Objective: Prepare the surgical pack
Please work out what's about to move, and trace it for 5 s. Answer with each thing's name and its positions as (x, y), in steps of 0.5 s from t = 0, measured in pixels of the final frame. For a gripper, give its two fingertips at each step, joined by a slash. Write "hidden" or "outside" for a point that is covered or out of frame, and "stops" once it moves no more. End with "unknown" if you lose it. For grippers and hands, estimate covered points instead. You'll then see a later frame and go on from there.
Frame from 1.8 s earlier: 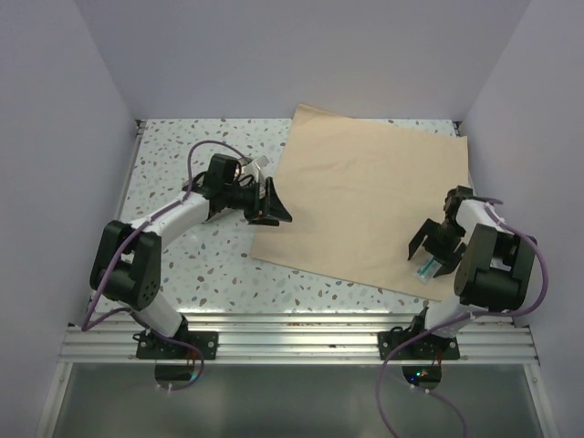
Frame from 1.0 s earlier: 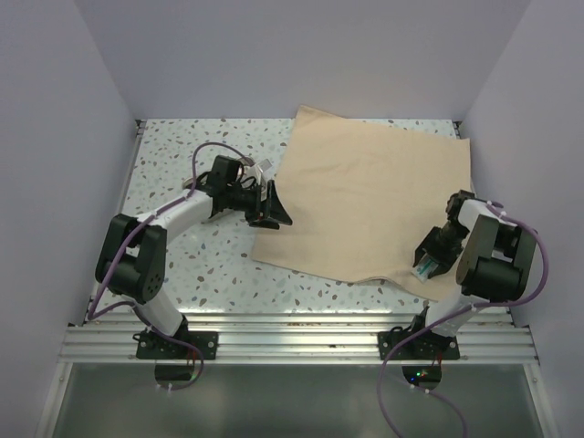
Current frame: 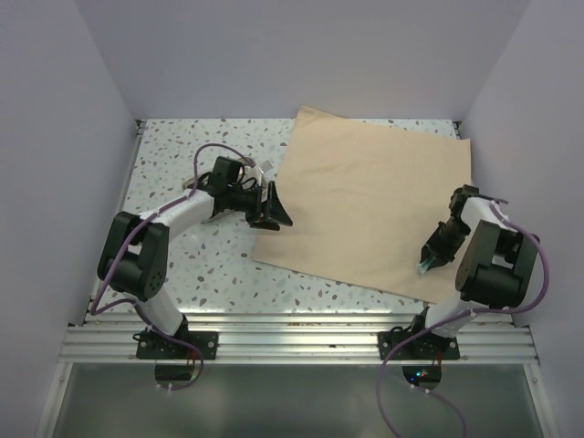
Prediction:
white and teal packet: (427, 263) (376, 226) (330, 204) (301, 197) (291, 194) (289, 193) (288, 193) (287, 193) (227, 186) (208, 186) (207, 191)
robot's left gripper: (280, 227)/(292, 223) (293, 219)/(304, 214) (293, 211)/(304, 203) (277, 195)/(289, 191) (277, 193)/(287, 192) (274, 193)/(283, 192) (277, 192)/(284, 192) (281, 193)/(281, 193) (226, 182)/(226, 182) (202, 187)/(202, 187) (200, 190)/(202, 186)
robot's right gripper: (422, 264)/(428, 268) (376, 220)/(383, 225) (305, 194)/(312, 198) (284, 194)/(292, 201) (280, 192)/(286, 202) (278, 188)/(283, 199) (274, 189)/(278, 200) (274, 188)/(278, 204) (320, 168)/(335, 194) (328, 190)/(350, 210) (329, 197)/(351, 215)

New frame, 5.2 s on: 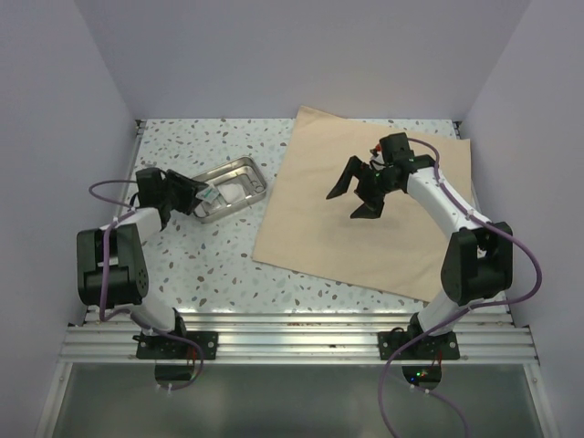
white and teal packet: (208, 193) (211, 198) (206, 201) (200, 205) (200, 205) (201, 200) (202, 190) (251, 189) (309, 204) (327, 213) (328, 214)
steel tray: (228, 189) (228, 189) (222, 191) (214, 194) (214, 194) (216, 189) (219, 179) (274, 177) (335, 193) (353, 207) (353, 210)
white gauze pad: (232, 193) (232, 193) (226, 195) (219, 198) (219, 198) (221, 193) (224, 184) (271, 187) (327, 203) (346, 212) (348, 214)
robot's left gripper: (201, 198)/(206, 185) (193, 199)/(205, 186) (193, 207)/(204, 198) (187, 200)/(201, 190) (170, 208)/(189, 196) (190, 218)/(193, 216) (190, 211)/(190, 211) (240, 202)/(240, 201) (305, 209)/(306, 209) (315, 222)/(322, 219) (306, 218)/(318, 215)
robot's right gripper: (329, 197)/(351, 215) (328, 203)/(351, 219) (331, 206)/(355, 222) (337, 215)/(362, 229) (338, 215)/(363, 229) (353, 214)/(379, 228) (357, 213)/(383, 227) (373, 197)/(398, 214) (393, 190)/(416, 211) (394, 195)/(417, 216) (396, 189)/(419, 209)

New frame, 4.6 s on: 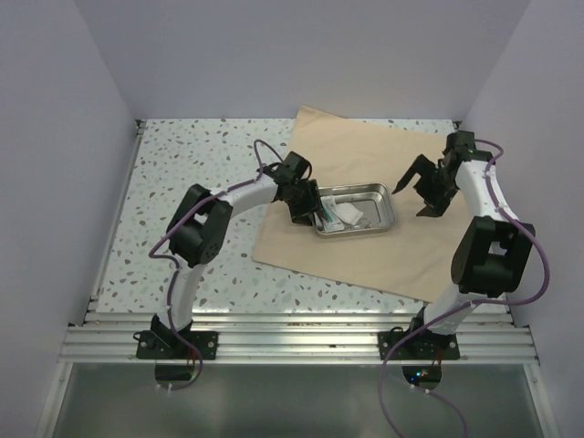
white and teal packet: (328, 214) (328, 214) (326, 214) (301, 212) (268, 208) (256, 207) (255, 209) (274, 220) (290, 228) (286, 223) (282, 220)
steel tray: (354, 210) (353, 210) (351, 210) (324, 212) (288, 213) (275, 213) (275, 213) (297, 218) (314, 219) (310, 216) (307, 214)
beige cloth: (368, 205) (368, 205) (367, 206) (347, 213) (319, 222) (308, 222) stops
white gauze pad: (348, 214) (348, 214) (347, 214) (321, 215) (286, 216) (273, 216) (273, 217) (294, 222) (310, 222) (306, 220) (304, 218)
robot's left gripper: (313, 223)/(326, 217) (299, 216)/(301, 215) (293, 239)/(293, 239) (266, 235)/(266, 235) (213, 219)/(213, 219) (205, 215)/(218, 205) (235, 212)/(245, 206) (262, 230)/(272, 225) (279, 235)/(290, 231) (275, 231)/(286, 225) (269, 225)/(282, 218)
robot's right gripper: (394, 193)/(417, 214) (399, 192)/(417, 207) (404, 217)/(404, 217) (381, 235)/(382, 236) (337, 248)/(337, 248) (327, 212)/(352, 222) (295, 209)/(320, 218) (311, 207)/(337, 213) (320, 198)/(346, 204) (319, 203)/(344, 208) (316, 198)/(340, 205)

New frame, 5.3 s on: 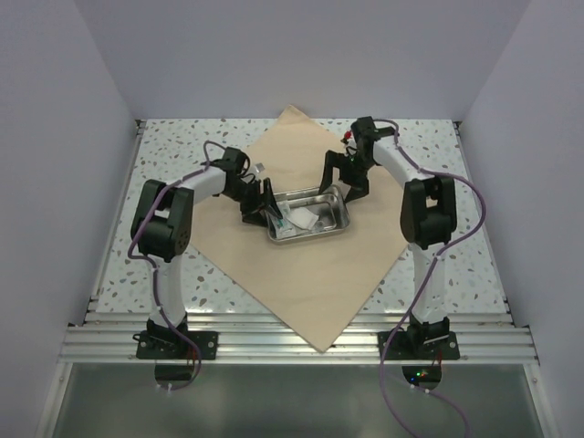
beige cloth: (305, 222) (305, 222) (305, 222) (305, 222) (305, 222) (305, 222) (305, 222) (305, 222) (305, 222) (303, 214) (299, 202)
robot's left gripper: (267, 224)/(282, 217) (253, 214)/(267, 207) (245, 221)/(257, 213) (242, 218)/(254, 210) (226, 226)/(240, 220) (228, 246)/(241, 239) (226, 245)/(239, 239) (226, 246)/(239, 240) (226, 249)/(240, 243) (224, 248)/(238, 242) (208, 220)/(226, 214)
robot's right gripper: (320, 193)/(345, 201) (335, 195)/(362, 201) (332, 208)/(358, 215) (331, 214)/(359, 218) (321, 293)/(345, 279) (315, 358)/(333, 342) (308, 353)/(320, 343) (323, 350)/(330, 345) (323, 350)/(325, 348) (314, 311)/(315, 311) (299, 191)/(299, 191)

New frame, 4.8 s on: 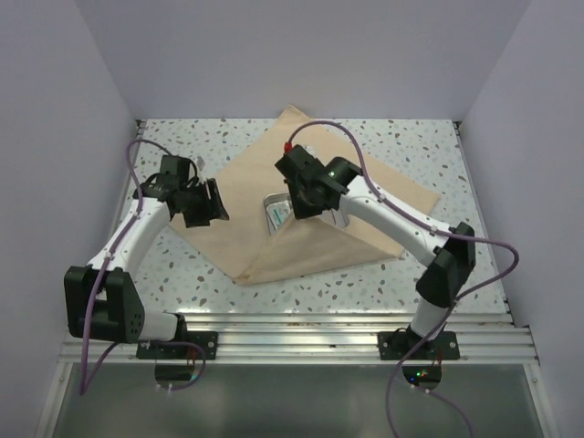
beige cloth: (300, 204) (298, 195) (297, 194) (297, 194) (297, 193) stops
robot's left gripper: (210, 223)/(228, 217) (207, 215)/(226, 208) (207, 212)/(225, 205) (220, 218)/(228, 214) (224, 229)/(230, 225) (226, 238)/(230, 236) (225, 238)/(229, 236) (218, 237)/(227, 233) (188, 215)/(199, 208) (247, 211)/(247, 211) (254, 231)/(254, 231)
robot's right gripper: (302, 214)/(303, 214) (308, 167)/(308, 167) (296, 166)/(296, 166) (292, 168)/(292, 168) (294, 169)/(294, 169) (293, 161)/(293, 161) (297, 164)/(297, 164) (298, 169)/(298, 169) stops

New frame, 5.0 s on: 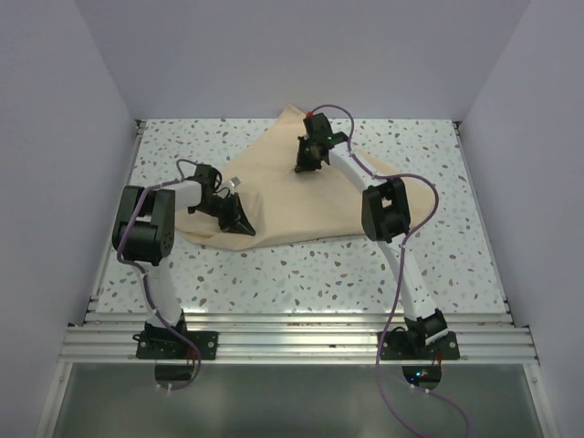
robot's left gripper: (255, 232)/(255, 232) (250, 227)/(250, 227) (249, 223)/(249, 223) (253, 216)/(253, 216) (260, 224)/(261, 224) (257, 233)/(258, 233) (226, 218)/(229, 216) (230, 245)/(231, 244) (222, 255)/(223, 254) (200, 241)/(203, 240) (236, 222)/(236, 222)
robot's right gripper: (297, 170)/(297, 170) (297, 170)/(297, 170) (294, 155)/(294, 155) (295, 163)/(295, 163) (297, 172)/(297, 172) stops

